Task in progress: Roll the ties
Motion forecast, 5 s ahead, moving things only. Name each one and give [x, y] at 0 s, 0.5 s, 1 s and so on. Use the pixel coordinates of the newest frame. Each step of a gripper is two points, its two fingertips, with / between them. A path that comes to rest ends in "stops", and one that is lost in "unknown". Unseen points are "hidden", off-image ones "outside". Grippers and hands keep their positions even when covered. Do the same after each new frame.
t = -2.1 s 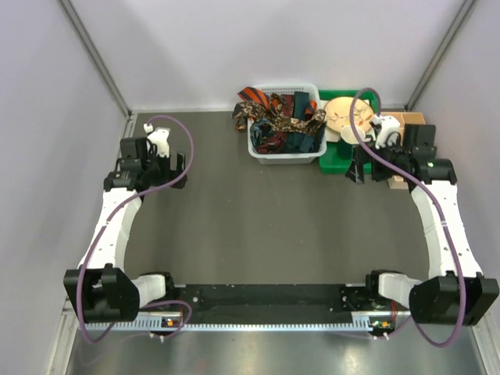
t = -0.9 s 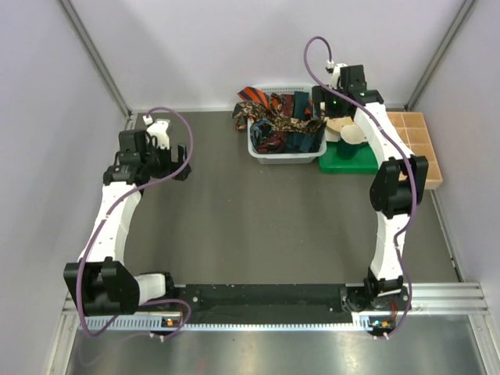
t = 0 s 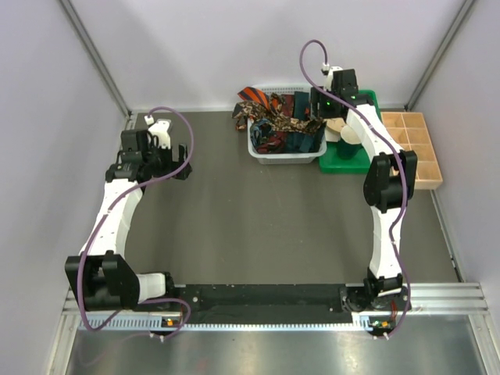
brown floral tie: [280, 120] [280, 120] [280, 120] [284, 115] [292, 107] [294, 145] [289, 218] [273, 220] [257, 217] [240, 215] [246, 202]
robot's left gripper: [166, 166]/[191, 169] [166, 165]/[191, 168] [167, 166]/[192, 169] [166, 157]/[191, 160] [166, 149]/[190, 151] [163, 145]/[189, 150] [168, 166]/[191, 177] [153, 181]/[176, 186] [162, 194]/[181, 203] [155, 188]/[172, 189] [166, 195]/[178, 208]
robot's right gripper: [309, 115]/[324, 114] [315, 116]/[323, 115] [314, 115]/[314, 115] [304, 86]/[304, 86] [299, 65]/[299, 65] [315, 111]/[315, 111] [280, 187]/[280, 187] [224, 179]/[226, 168] [266, 214]/[273, 199] [259, 231]/[261, 225] [274, 208]/[274, 208]

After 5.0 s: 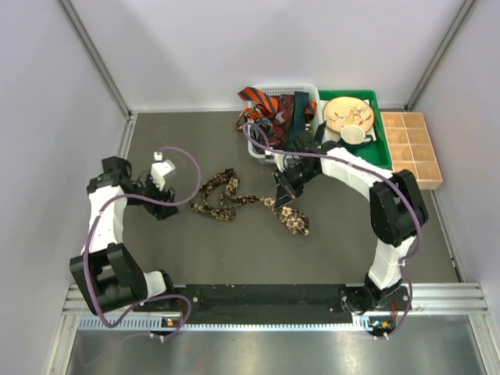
brown floral tie: [247, 201] [256, 214] [261, 220] [261, 220] [259, 219] [255, 216] [283, 219] [287, 227] [287, 227] [287, 226] [285, 219]
robot's left gripper: [170, 198]/[180, 210] [220, 212]/[222, 230] [232, 215]/[230, 228] [230, 218]/[230, 224] [208, 209]/[208, 209] [171, 183]/[171, 183] [182, 198]/[182, 198] [182, 202]/[188, 219] [180, 203]/[191, 221] [185, 195]/[197, 206] [207, 208]/[219, 217]
robot's right gripper: [275, 208]/[275, 208] [281, 221]/[285, 219] [279, 216]/[288, 210] [273, 220]/[281, 213] [251, 226]/[262, 213] [269, 222]/[269, 222] [332, 232]/[332, 232] [321, 225]/[327, 218] [313, 233]/[324, 218] [324, 230]/[324, 230] [326, 226]/[326, 226]

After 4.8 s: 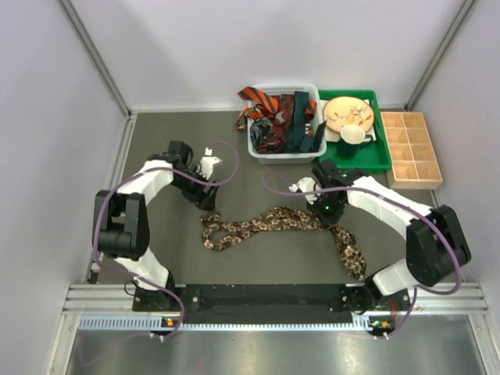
brown floral tie: [286, 223] [283, 210] [285, 221] [288, 232] [290, 232] [297, 231] [304, 228] [305, 227] [305, 227] [308, 227] [313, 226]
robot's left gripper: [203, 201]/[215, 211] [214, 220]/[214, 220] [198, 216]/[198, 221] [185, 209]/[184, 236] [204, 241]/[200, 262] [190, 238]/[190, 238] [186, 220]/[187, 223] [192, 206]/[193, 226] [192, 207]/[194, 228] [190, 204]/[195, 224] [190, 204]/[195, 224]
robot's right gripper: [326, 227]/[326, 227] [324, 210]/[324, 210] [337, 210]/[337, 210] [338, 234]/[338, 234] [339, 234]/[339, 234] [347, 232]/[347, 232] [343, 234]/[343, 234] [342, 231]/[342, 230] [363, 220]/[374, 205] [361, 238]/[365, 231] [385, 209]/[396, 197]

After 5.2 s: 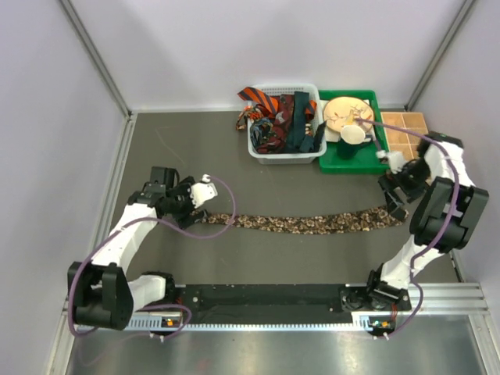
brown floral tie: [315, 225] [314, 225] [311, 225] [322, 225] [363, 223] [378, 222] stops
robot's left gripper: [188, 199]/[197, 220] [188, 181]/[207, 198] [181, 174]/[203, 190] [185, 182]/[203, 201] [189, 187]/[205, 207] [190, 189]/[205, 209] [221, 205]/[226, 231] [235, 184]/[241, 211] [260, 221]/[262, 247] [268, 220]/[270, 237] [256, 212]/[257, 235]
robot's right gripper: [390, 213]/[408, 203] [387, 211]/[409, 212] [391, 215]/[402, 213] [406, 222]/[406, 222] [454, 203]/[454, 203] [473, 197]/[473, 197] [407, 193]/[424, 188] [344, 155]/[359, 145] [318, 201]/[329, 201] [317, 202]/[328, 204] [302, 205]/[311, 206]

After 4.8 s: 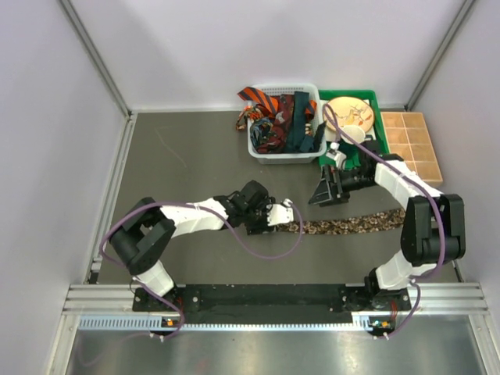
robot's left gripper: [263, 213]/[264, 229] [243, 208]/[246, 231] [246, 213]/[247, 234] [248, 217]/[248, 233] [257, 224]/[256, 234] [274, 219]/[273, 228] [274, 219]/[274, 228] [277, 221]/[277, 229] [278, 222]/[278, 229] [277, 218]/[277, 234] [282, 219]/[281, 234]
robot's right gripper: [308, 204]/[319, 205] [293, 209]/[296, 209] [273, 223]/[274, 223] [274, 227]/[276, 227] [274, 227]/[275, 227] [275, 227]/[276, 227] [288, 221]/[294, 222] [283, 219]/[288, 222] [282, 221]/[285, 222] [284, 225]/[284, 225] [285, 226]/[285, 226]

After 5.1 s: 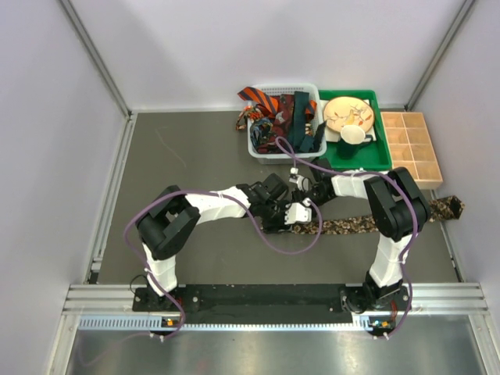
robot's left gripper: [282, 221]/[281, 233] [278, 218]/[277, 233] [264, 215]/[264, 231] [270, 219]/[269, 227] [285, 220]/[285, 228] [285, 223]/[285, 230] [285, 223]/[285, 229] [285, 223]/[285, 229] [280, 214]/[280, 231] [275, 216]/[275, 231] [286, 219]/[286, 228]
robot's right gripper: [286, 226]/[286, 226] [288, 227]/[288, 227] [288, 227]/[288, 227] [287, 227]/[287, 227] [287, 226]/[287, 226] [287, 226]/[287, 226] [291, 217]/[294, 218] [288, 222]/[290, 224] [291, 225]/[291, 225] stops

